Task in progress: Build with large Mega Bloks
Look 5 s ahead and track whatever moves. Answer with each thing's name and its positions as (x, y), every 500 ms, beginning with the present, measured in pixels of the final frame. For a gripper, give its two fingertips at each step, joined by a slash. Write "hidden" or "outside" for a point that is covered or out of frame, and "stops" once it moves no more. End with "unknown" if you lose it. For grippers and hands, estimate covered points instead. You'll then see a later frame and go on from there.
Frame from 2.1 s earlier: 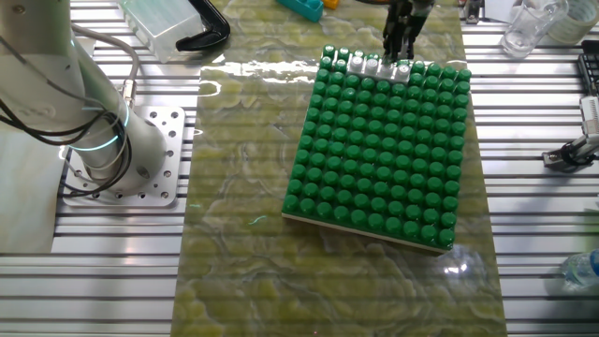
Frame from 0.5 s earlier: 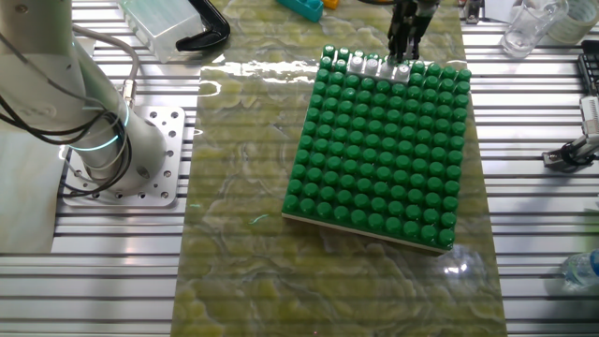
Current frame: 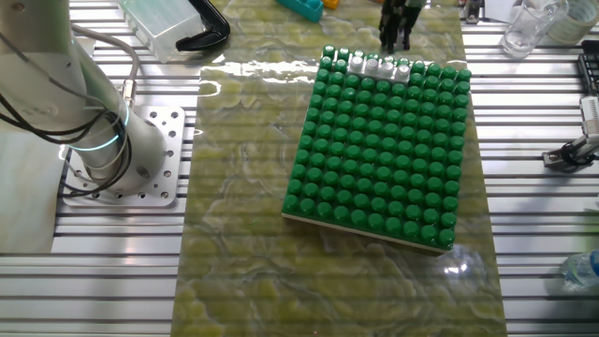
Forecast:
gripper: (382, 55)/(382, 55) (378, 34)/(378, 34) (374, 16)/(374, 16) (365, 5)/(365, 5) (364, 3)/(364, 3) (364, 4)/(364, 4) outside outside outside outside outside

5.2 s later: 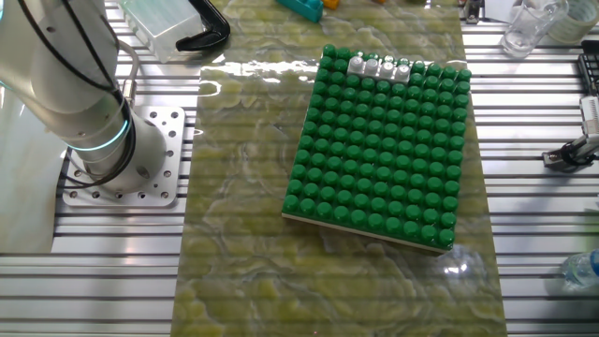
gripper: outside outside outside outside outside outside outside outside stops

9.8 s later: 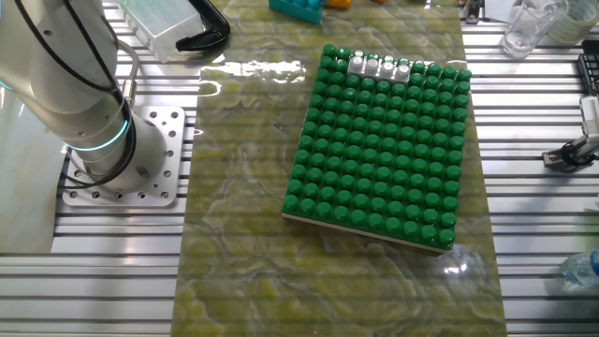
orange four-stud block: (338, 1) (338, 1) (338, 1) (338, 1) (338, 1) (338, 1) (338, 1) hidden hidden hidden (372, 22)
gripper: outside/(324, 3) outside/(325, 0) outside outside/(324, 5) outside/(323, 6) outside/(323, 4) outside outside outside/(346, 0) (370, 4)/(369, 14) (370, 26)/(370, 36)

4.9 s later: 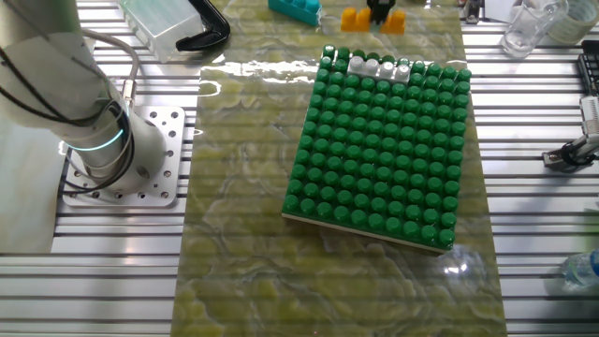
orange four-stud block: (373, 22) (371, 26) (370, 27) (371, 33) (373, 43) (375, 53) (376, 59) (378, 60) (379, 62) stops
gripper: (372, 23)/(372, 33) (369, 27)/(370, 37) (370, 26)/(370, 37) (370, 26)/(370, 37) (374, 46)/(372, 57) (378, 54)/(375, 65) (378, 57)/(376, 68) (379, 58)/(377, 68) (380, 61)/(378, 71) stops

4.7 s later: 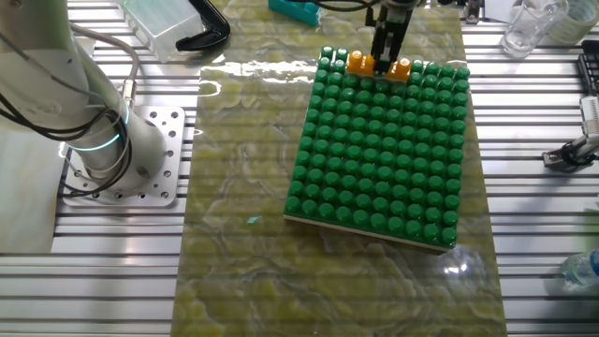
gripper: (380, 64)/(378, 74) (380, 63)/(378, 74) (381, 63)/(379, 74) (381, 63)/(380, 73) (381, 63)/(379, 73) (381, 63)/(379, 73) (376, 45)/(374, 59) (370, 36)/(370, 36) (374, 54)/(374, 54) stops

